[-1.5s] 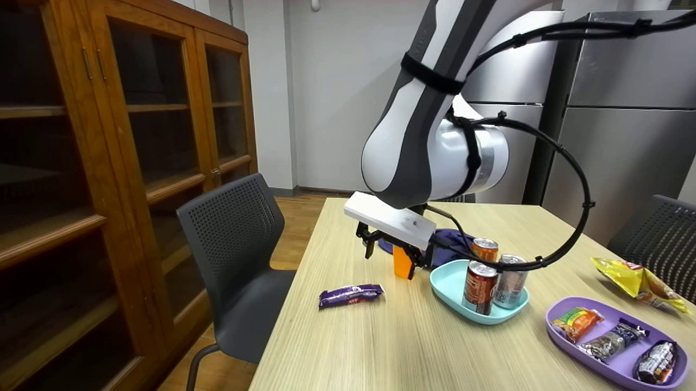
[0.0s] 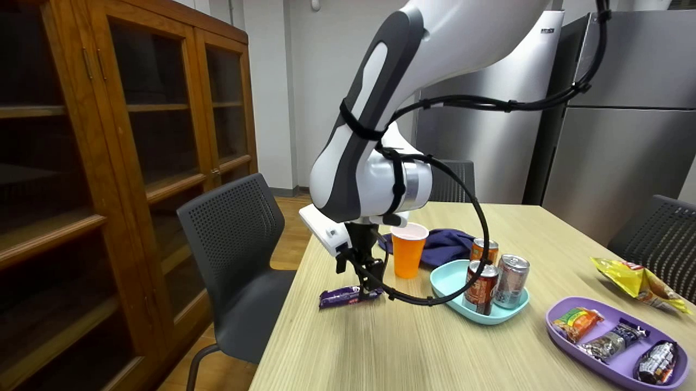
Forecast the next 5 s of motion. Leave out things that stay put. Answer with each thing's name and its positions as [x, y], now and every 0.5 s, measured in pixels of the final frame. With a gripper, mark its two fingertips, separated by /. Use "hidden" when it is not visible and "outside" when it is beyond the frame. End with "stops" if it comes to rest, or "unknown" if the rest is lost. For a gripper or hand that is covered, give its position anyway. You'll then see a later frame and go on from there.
purple wrapped candy bar: [351, 295] [351, 296] [351, 296] [349, 296] [344, 285] [351, 272] [378, 258] [408, 246] [451, 237] [503, 237] [551, 248]
gripper: [364, 298]/[340, 273] [362, 305]/[342, 280] [355, 303]/[346, 290] [352, 297]/[349, 293] [346, 286]/[343, 282] [354, 272]/[350, 268] [373, 259]/[368, 255] [415, 246]/[410, 242] [451, 236]/[446, 232] [502, 240]/[497, 236] [555, 250]/[548, 245]

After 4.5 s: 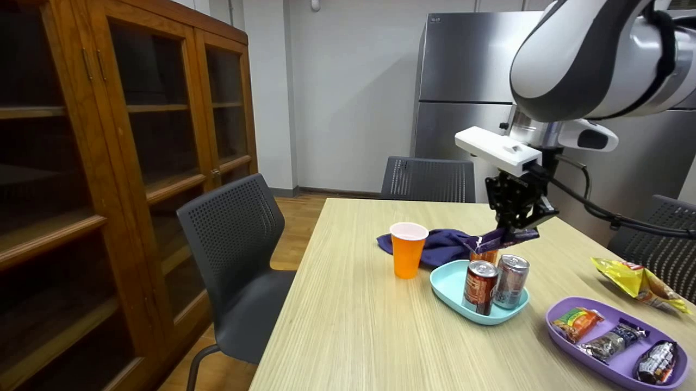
purple wrapped candy bar: [507, 238] [554, 249] [579, 270] [591, 289] [595, 306] [599, 324] [600, 328] stops
dark and silver wrapped snack bar: [613, 341] [613, 341] [613, 341] [613, 342] [613, 342] [613, 343] [619, 346] [626, 348] stops
gripper: [506, 240]/[501, 236] [558, 250]/[551, 246] [593, 268]/[585, 264] [605, 297]/[597, 293] [617, 322]/[609, 318] [625, 321]/[592, 306] [632, 297]/[576, 272] [622, 285]/[562, 261] [603, 288]/[537, 270] [598, 290]/[533, 279] [598, 290]/[533, 279]

